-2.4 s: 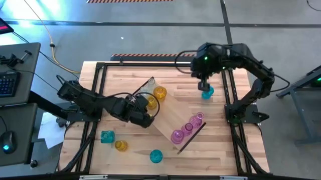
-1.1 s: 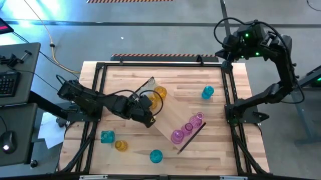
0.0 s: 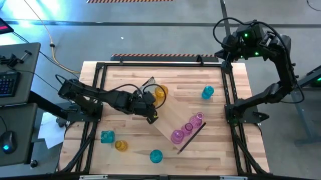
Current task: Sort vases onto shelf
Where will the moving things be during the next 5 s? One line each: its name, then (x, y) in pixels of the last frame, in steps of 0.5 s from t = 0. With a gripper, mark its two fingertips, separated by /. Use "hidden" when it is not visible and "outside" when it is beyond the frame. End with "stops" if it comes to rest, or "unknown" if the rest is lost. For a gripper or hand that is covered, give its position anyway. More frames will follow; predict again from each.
ribbed amber glass vase: (121, 145) (121, 145) (121, 145) (121, 145) (121, 145) (121, 145) (126, 144) (129, 142) (132, 141) (137, 131) (142, 121)
robot's left gripper: (153, 105)/(153, 105) (154, 106)/(154, 106) (145, 132)/(145, 132) (118, 141)/(118, 144) (117, 139)/(118, 146) (118, 138)/(119, 145) (121, 141)/(121, 146) (122, 145)/(122, 146) (126, 132)/(126, 134) (136, 111)/(136, 112) (139, 105)/(139, 106)
robot's right gripper: (214, 55)/(214, 55) (214, 56)/(214, 56) (212, 58)/(212, 58) (212, 59)/(212, 59) (210, 63)/(210, 63) stops

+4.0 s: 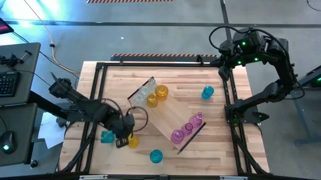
ribbed amber glass vase: (132, 141) (137, 131) (142, 121) (147, 113) (149, 114) stops
robot's left gripper: (126, 132)/(126, 134) (136, 111)/(136, 112) (139, 105)/(139, 106) (140, 106)/(140, 107) (139, 105)/(139, 106) (145, 107)/(146, 108) stops

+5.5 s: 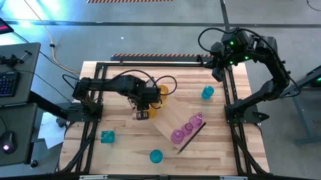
robot's left gripper: (146, 103)/(146, 106) (146, 102)/(146, 108) (146, 100)/(146, 106) (146, 100)/(146, 105) (149, 95)/(150, 101) (150, 109)/(151, 110) (150, 108)/(150, 108) (128, 108)/(128, 108) (146, 120)/(146, 120) (153, 123)/(153, 123) (156, 120)/(156, 120)
robot's right gripper: (204, 67)/(204, 67) (204, 67)/(204, 67) (204, 67)/(204, 67) (204, 67)/(204, 67) (204, 67)/(204, 67) (204, 67)/(204, 67) (211, 59)/(211, 59) (219, 60)/(219, 60) (220, 60)/(220, 60) (220, 60)/(220, 60) (223, 60)/(223, 60)

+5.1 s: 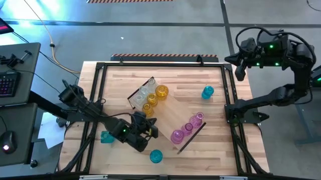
robot's left gripper: (156, 119)/(156, 119) (155, 117)/(155, 117) (153, 117)/(153, 117) (152, 115)/(152, 115) (151, 114)/(151, 114) (151, 114)/(151, 114) (151, 113)/(151, 113) (158, 115)/(158, 115) (157, 107)/(157, 107) (134, 114)/(134, 114) (136, 118)/(136, 118)

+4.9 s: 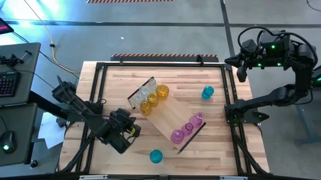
robot's left gripper: (136, 117)/(136, 117) (139, 116)/(139, 116) (142, 113)/(142, 113) (142, 114)/(142, 114) (139, 106)/(139, 106) (120, 85)/(120, 85) (114, 85)/(114, 85) stops
robot's right gripper: (224, 61)/(224, 61) (224, 61)/(224, 61) (224, 61)/(224, 61) (224, 61)/(224, 61) (220, 62)/(220, 62) (204, 64)/(204, 64) (198, 60)/(199, 58) (213, 80)/(216, 77) (212, 91)/(215, 88) (209, 88)/(212, 86) (209, 88)/(212, 86)

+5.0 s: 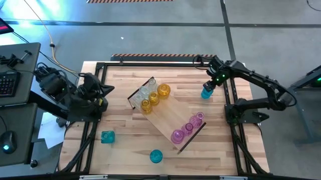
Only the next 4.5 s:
teal glass vase: (207, 92) (209, 93) (209, 93) (209, 94) (208, 94) (203, 89) (195, 84) (179, 93) (179, 102) (179, 106)
robot's right gripper: (208, 88)/(212, 86) (210, 89)/(214, 86) (211, 89)/(215, 86) (210, 93)/(214, 91) (211, 92)/(211, 91) (205, 87)/(205, 87) (201, 82)/(201, 82) (183, 89)/(183, 89) (180, 99)/(180, 99) (180, 103)/(180, 103)

